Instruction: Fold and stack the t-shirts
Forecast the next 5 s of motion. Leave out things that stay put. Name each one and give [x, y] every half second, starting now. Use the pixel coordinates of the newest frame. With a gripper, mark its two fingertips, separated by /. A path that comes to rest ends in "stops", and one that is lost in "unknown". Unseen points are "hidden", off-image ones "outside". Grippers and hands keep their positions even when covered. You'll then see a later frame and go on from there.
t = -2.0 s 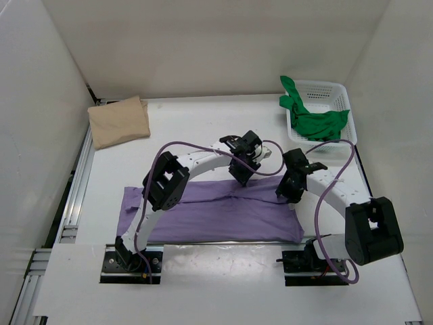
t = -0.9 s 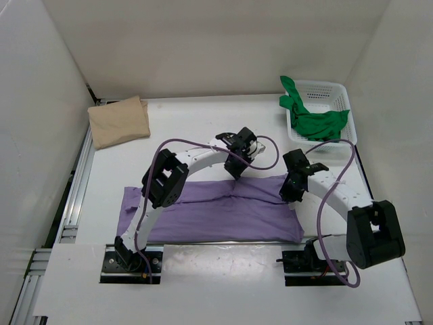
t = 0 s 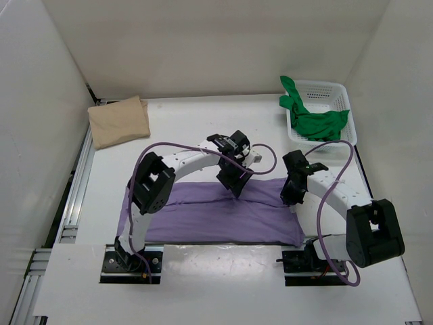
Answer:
purple t-shirt: [212, 213] [212, 213] [212, 213] [212, 213] [212, 213] [210, 208] [193, 191] [188, 185] [187, 184] [174, 182] [177, 174]
robot's left gripper: [229, 189]/[238, 197] [239, 197]/[240, 198] [235, 199]/[236, 199] [228, 199]/[239, 207] [147, 178]/[162, 182] [109, 197]/[124, 197] [96, 208]/[113, 203] [92, 206]/[111, 199] [89, 205]/[109, 197] [89, 209]/[108, 200] [95, 206]/[114, 198]
robot's right gripper: [285, 202]/[286, 202] [285, 202]/[286, 202] [288, 204]/[288, 204] [287, 205]/[293, 208] [287, 192]/[290, 193] [282, 190]/[286, 191] [246, 141]/[250, 142] [241, 128]/[248, 130] [259, 168]/[265, 172] [240, 151]/[248, 155] [242, 108]/[252, 115]

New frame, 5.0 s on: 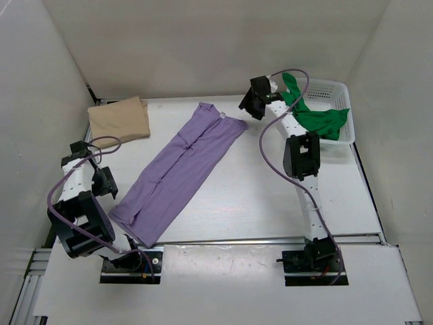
purple t-shirt: [177, 173] [177, 173] [177, 173] [179, 173] [193, 174] [206, 175] stops
robot's left gripper: [95, 206]/[114, 198] [79, 199]/[103, 187] [79, 204]/[105, 190] [81, 205]/[107, 192] [85, 206]/[111, 193] [119, 182]/[145, 183] [143, 169]/[167, 178] [169, 212]/[184, 219] [171, 229]/[184, 234] [182, 241]/[183, 242] [177, 241]/[178, 242]
robot's right gripper: [241, 107]/[253, 114] [201, 170]/[219, 175] [166, 214]/[180, 224] [165, 216]/[166, 217] [210, 215]/[210, 215] [230, 210]/[239, 213] [231, 216]/[244, 216] [237, 227]/[250, 228] [234, 232]/[247, 233] [222, 235]/[235, 236] [219, 243]/[228, 243]

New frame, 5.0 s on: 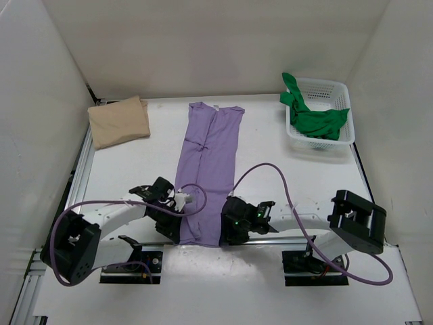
purple t-shirt: [206, 175] [207, 167] [209, 153] [210, 149] [210, 148] [210, 148] [209, 147] [210, 145] stops
robot's left gripper: [177, 241]/[178, 242] [178, 223]/[179, 224] [179, 166]/[181, 166] [185, 154]/[186, 154] [177, 136]/[186, 137] [201, 155]/[203, 156] [205, 161]/[207, 161] [204, 150]/[209, 152] [185, 126]/[196, 129] [169, 156]/[182, 157] [177, 175]/[181, 175]
robot's right gripper: [219, 243]/[228, 243] [223, 229]/[223, 229] [231, 170]/[231, 170] [233, 155]/[233, 155] [237, 142]/[244, 145] [228, 166]/[228, 166] [227, 183]/[227, 183] [230, 185]/[230, 185] [231, 187]/[231, 187] [228, 183]/[238, 187] [226, 186]/[229, 188]

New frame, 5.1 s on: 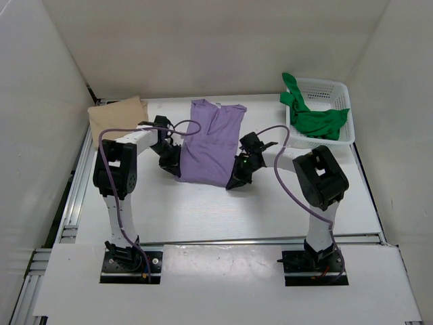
purple t-shirt: [212, 143] [204, 159] [203, 177] [203, 180] [202, 178] [205, 175] stops
robot's left gripper: [179, 176]/[180, 176] [174, 193]/[176, 193] [168, 200]/[169, 201] [168, 177]/[170, 178] [174, 157]/[175, 157] [169, 149]/[179, 148] [186, 144]/[195, 146] [176, 152]/[186, 153] [149, 133]/[168, 133] [158, 155]/[178, 155] [171, 170]/[187, 168]
robot's right gripper: [227, 187]/[228, 187] [235, 192]/[235, 192] [238, 209]/[238, 209] [236, 186]/[236, 186] [235, 166]/[235, 166] [237, 151]/[242, 154] [233, 153]/[233, 153] [230, 159]/[230, 159] [234, 137]/[242, 139] [245, 123]/[264, 123] [253, 132]/[272, 135]

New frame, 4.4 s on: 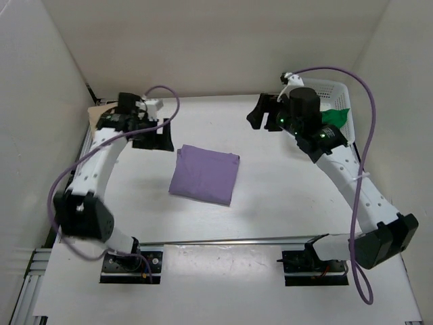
purple t-shirt: [205, 175] [206, 175] [204, 171] [192, 150] [176, 125] [154, 115] [139, 111] [127, 114] [124, 116] stops
robot's left gripper: [152, 148]/[173, 149] [168, 168]/[185, 167] [188, 173]/[190, 173] [172, 142]/[174, 142] [154, 112]/[156, 113] [135, 104]/[137, 104] [123, 98]/[126, 98] [103, 108]/[112, 107] [95, 119]/[114, 118] [110, 105]/[135, 103] [112, 133]/[137, 133]
robot's right gripper: [248, 115]/[268, 116] [250, 133]/[269, 135] [260, 132]/[281, 136] [263, 133]/[284, 136] [265, 132]/[286, 135] [267, 139]/[289, 142] [267, 140]/[289, 143] [263, 139]/[285, 141] [263, 130]/[285, 132] [303, 103]/[321, 112] [308, 120]/[317, 128]

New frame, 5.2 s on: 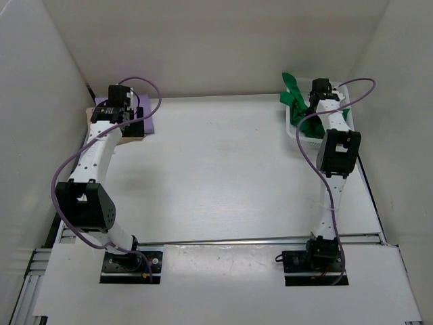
green t-shirt: [312, 115] [318, 75] [246, 119] [214, 180] [212, 183] [211, 175] [205, 147] [206, 147] [208, 150] [210, 165] [210, 165]
robot's left gripper: [112, 135]/[137, 135] [104, 131]/[130, 129] [102, 132]/[129, 130] [131, 164]/[154, 166] [158, 169]/[178, 174] [168, 171]/[169, 171] [141, 122]/[143, 122] [122, 82]/[124, 82] [175, 128]/[177, 128] [159, 149]/[175, 150] [167, 175]/[179, 174]
robot's right gripper: [313, 121]/[313, 121] [325, 43]/[325, 43] [247, 60]/[253, 61] [235, 162]/[254, 161] [239, 210]/[254, 199] [245, 187]/[245, 187] [262, 150]/[262, 150] [265, 106]/[265, 106] [261, 161]/[264, 162] [241, 165]/[256, 162] [232, 185]/[246, 179]

